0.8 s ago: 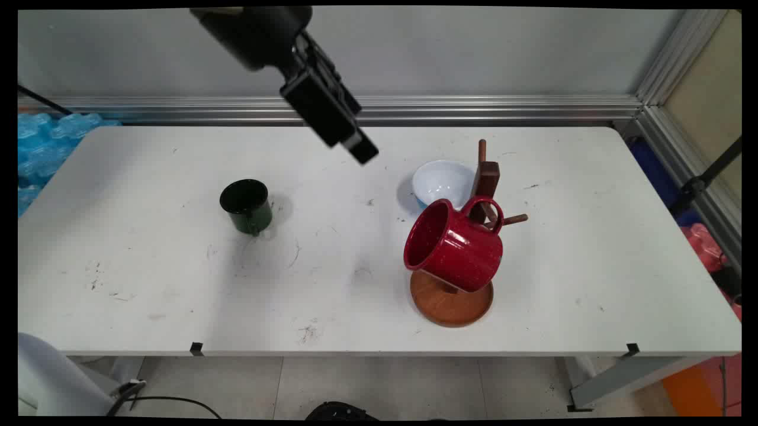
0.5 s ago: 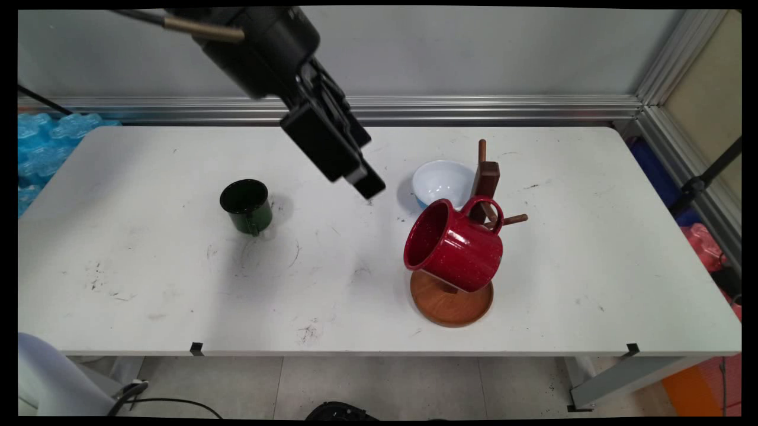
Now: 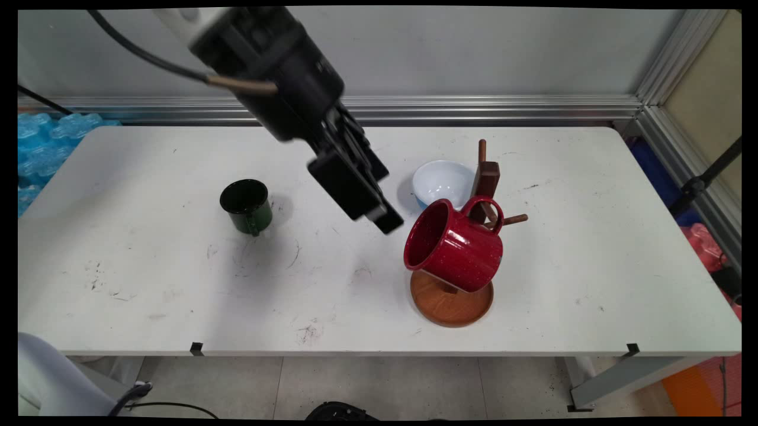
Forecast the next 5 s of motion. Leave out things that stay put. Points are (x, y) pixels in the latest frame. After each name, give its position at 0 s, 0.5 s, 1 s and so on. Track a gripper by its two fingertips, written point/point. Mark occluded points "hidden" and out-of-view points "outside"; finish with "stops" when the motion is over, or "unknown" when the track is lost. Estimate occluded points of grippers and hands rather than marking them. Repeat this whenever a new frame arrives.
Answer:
red mug: (455, 244) (455, 244) (455, 244) (455, 244) (455, 245) (456, 248) (459, 249) (484, 245) (485, 253) (444, 236) (374, 189)
black robot gripper: (394, 227)/(384, 175) (426, 249)/(408, 200) (449, 276)/(431, 224) (466, 288)/(446, 240) (470, 290)/(451, 250) (467, 291)/(454, 259) (468, 291)/(459, 267) (492, 290)/(482, 267) (492, 304)/(481, 279) (443, 284)/(436, 261) (373, 231)/(370, 214)

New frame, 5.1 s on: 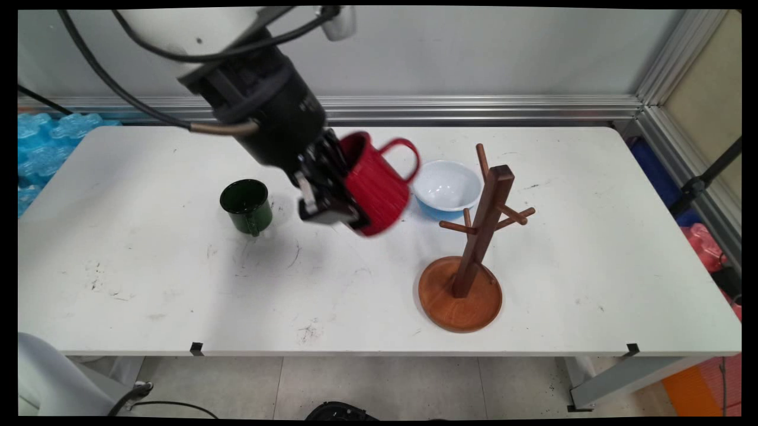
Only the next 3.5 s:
red mug: (365, 182) (324, 131) (305, 105) (298, 107) (291, 115) (287, 125) (284, 134) (281, 143)
black robot gripper: (364, 224)/(361, 207) (323, 170)/(323, 157) (303, 139)/(303, 128) (293, 135)/(294, 125) (283, 140)/(287, 130) (278, 149)/(282, 140) (273, 157)/(278, 148) (271, 164)/(276, 156)

